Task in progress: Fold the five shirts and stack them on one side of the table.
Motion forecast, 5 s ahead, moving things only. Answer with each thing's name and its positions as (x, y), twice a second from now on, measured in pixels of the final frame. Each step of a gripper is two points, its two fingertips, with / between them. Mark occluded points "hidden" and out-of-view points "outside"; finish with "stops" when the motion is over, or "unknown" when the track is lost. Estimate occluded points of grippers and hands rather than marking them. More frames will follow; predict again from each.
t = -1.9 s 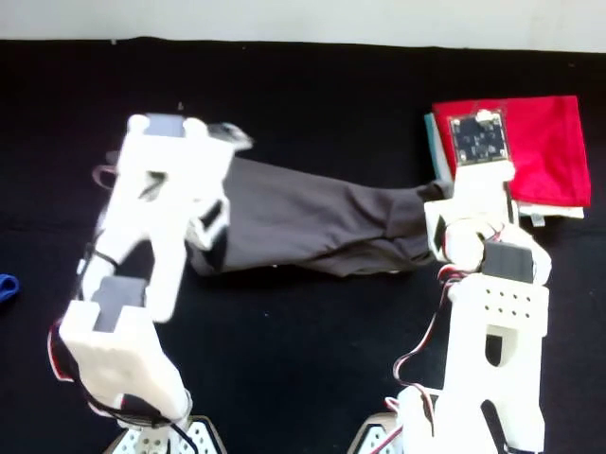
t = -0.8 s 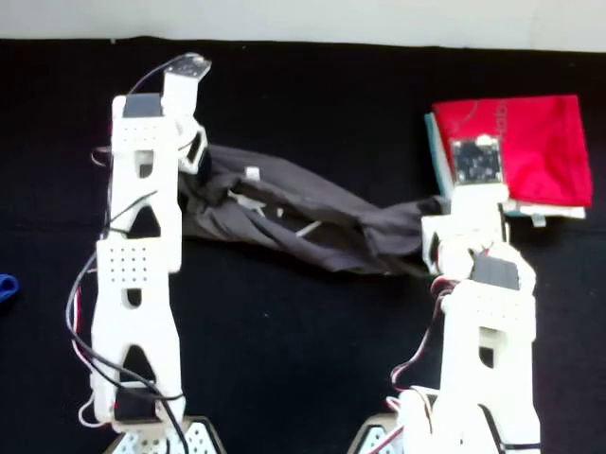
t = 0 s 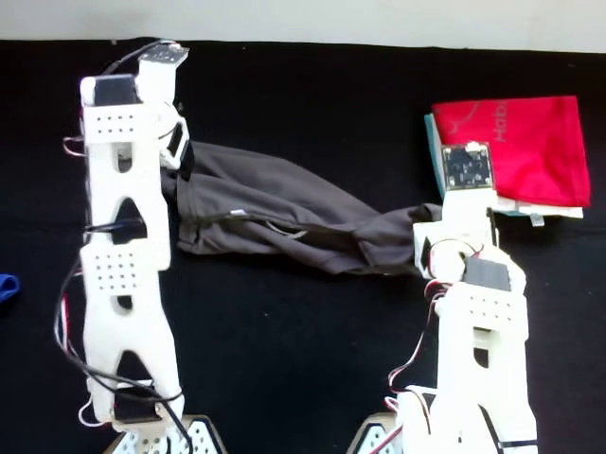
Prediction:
dark grey printed T-shirt: (294, 212) (294, 212) (292, 212) (292, 212) (297, 210) (296, 240) (291, 250) (285, 252) (286, 246) (298, 211) (314, 191)
left gripper: (148, 170)/(167, 172) (147, 208)/(180, 212) (181, 207)/(194, 209) (178, 191)/(186, 194) (164, 174)/(171, 176) (157, 238)/(165, 241) (163, 256)/(171, 259) (172, 257)/(180, 260) (153, 207)/(161, 210) (107, 156)/(116, 158) (69, 133)/(79, 136)
right gripper: (441, 216)/(450, 216) (441, 216)/(450, 216) (441, 216)/(450, 216) (441, 216)/(450, 216) (452, 193)/(460, 193) (453, 208)/(461, 208) (440, 232)/(448, 232) (423, 256)/(432, 255) (431, 223)/(441, 222) (466, 131)/(479, 131) (509, 56)/(528, 53)

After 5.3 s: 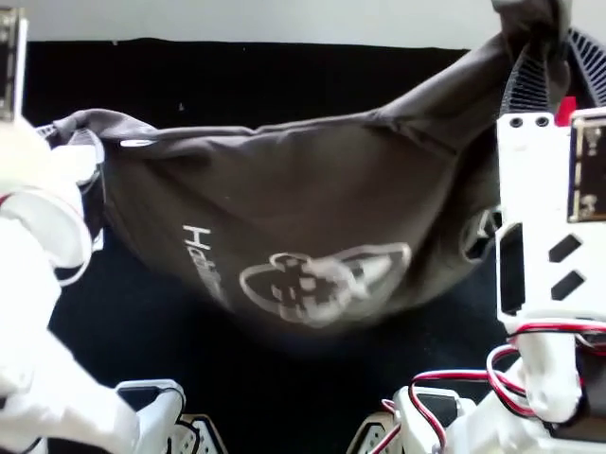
dark grey printed T-shirt: (322, 206) (327, 227) (339, 254) (337, 266) (292, 219) (286, 194) (287, 216) (290, 218) (290, 211) (291, 220) (292, 222)
left gripper: (59, 127)/(70, 131) (59, 144)/(72, 146) (38, 194)/(48, 194) (36, 210)/(44, 210) (96, 109)/(105, 111) (108, 90)/(117, 92) (131, 140)/(139, 142) (141, 149)/(148, 151) (147, 142)/(155, 144) (152, 167)/(160, 169) (157, 183)/(165, 185)
right gripper: (536, 38)/(562, 30) (530, 43)/(555, 40) (566, 98)/(583, 95) (564, 121)/(575, 119) (435, 31)/(448, 29) (411, 27)/(422, 25) (392, 87)/(401, 85) (387, 92)/(396, 90) (387, 90)/(395, 88) (383, 135)/(391, 133) (391, 151)/(398, 150)

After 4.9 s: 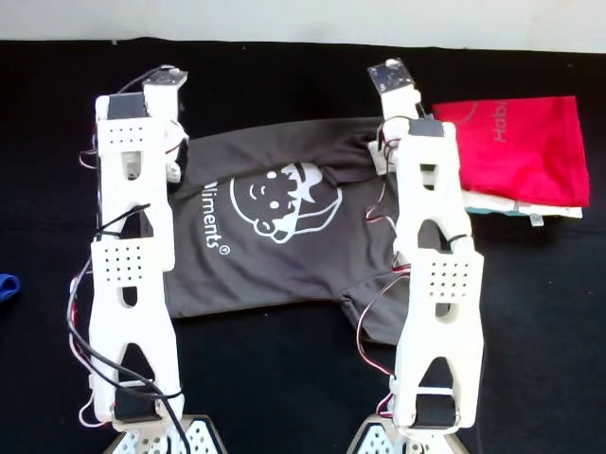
dark grey printed T-shirt: (292, 221) (294, 227) (297, 235) (302, 244) (306, 250) (307, 253) (306, 253) (305, 253) stops
left gripper: (159, 185)/(167, 187) (149, 172)/(156, 174) (147, 208)/(154, 210) (151, 246)/(158, 248) (158, 278)/(165, 280) (153, 285)/(168, 288) (147, 267)/(171, 271) (147, 221)/(176, 225) (137, 276)/(160, 282) (114, 264)/(137, 269) (144, 252)/(167, 255)
right gripper: (388, 155)/(396, 153) (401, 136)/(409, 135) (417, 144)/(424, 144) (420, 221)/(427, 221) (431, 268)/(439, 268) (426, 289)/(437, 289) (414, 281)/(430, 280) (400, 236)/(422, 233) (393, 240)/(416, 236) (393, 240)/(414, 237) (394, 240)/(411, 237)

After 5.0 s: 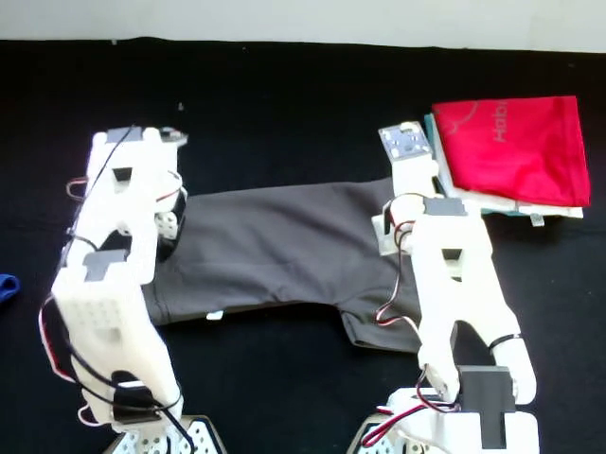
dark grey printed T-shirt: (301, 254) (288, 250) (271, 245) (266, 244) (265, 244) (265, 244) (265, 244) (265, 244) (263, 241) (259, 236) (252, 225)
left gripper: (144, 252)/(167, 255) (142, 229)/(151, 231) (114, 210)/(123, 210) (90, 207)/(105, 205) (66, 221)/(89, 218) (74, 269)/(98, 266) (81, 248)/(104, 250) (110, 269)/(131, 270) stops
right gripper: (394, 240)/(411, 237) (390, 231)/(400, 229) (379, 201)/(388, 199) (386, 171)/(404, 170) (367, 174)/(388, 171) (311, 240)/(329, 231) (280, 320)/(297, 306) (282, 335)/(297, 323) (290, 310)/(300, 302) (298, 277)/(305, 273) (314, 222)/(324, 218)

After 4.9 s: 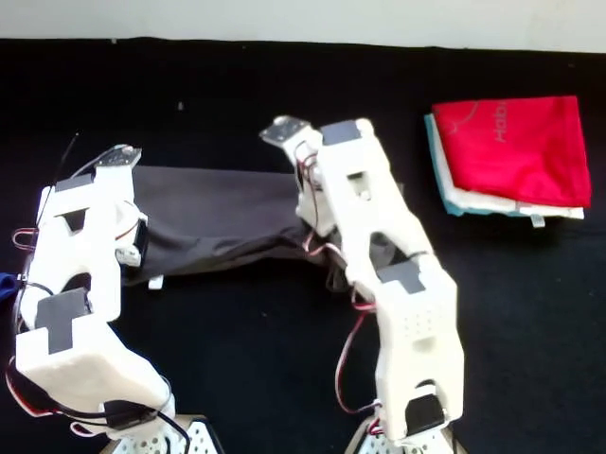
dark grey printed T-shirt: (252, 225) (250, 225) (250, 225) (250, 225) (250, 225) (250, 225) (250, 225) (249, 225) (224, 224) (198, 226) (209, 226)
left gripper: (111, 268)/(131, 269) (111, 268)/(131, 269) (111, 268)/(131, 269) (111, 268)/(131, 269) (111, 268)/(131, 269) (97, 255)/(120, 254) (80, 230)/(107, 225) (103, 220)/(119, 218) (82, 218)/(92, 216) (52, 219)/(61, 217) (107, 216)/(116, 215)
right gripper: (311, 229)/(319, 225) (330, 193)/(345, 187) (305, 228)/(322, 221) (287, 244)/(301, 237) (283, 235)/(297, 227) (312, 217)/(328, 210) (375, 219)/(393, 214) (396, 261)/(415, 255) (420, 279)/(438, 277) (425, 313)/(441, 313) (422, 334)/(437, 334)

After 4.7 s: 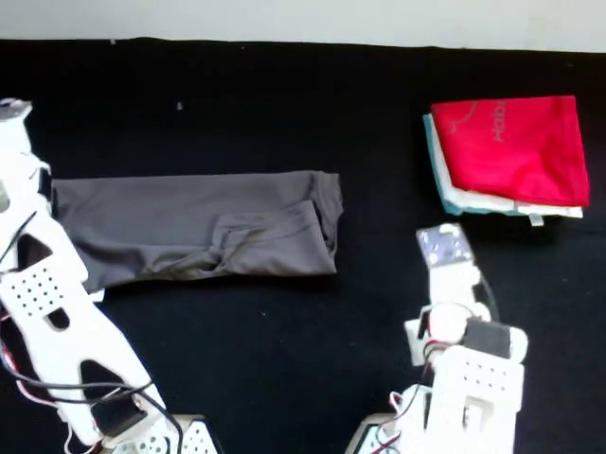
dark grey printed T-shirt: (189, 228) (222, 225) (254, 222) (267, 225) stops
left gripper: (42, 219)/(50, 218) (151, 213)/(159, 214) (260, 207)/(268, 211) (311, 209)/(321, 215) (276, 201)/(293, 208) (238, 199)/(257, 206) (264, 223)/(282, 231) (291, 247)/(308, 256) (307, 241)/(324, 250) (309, 191)/(326, 199) (307, 176)/(324, 184)

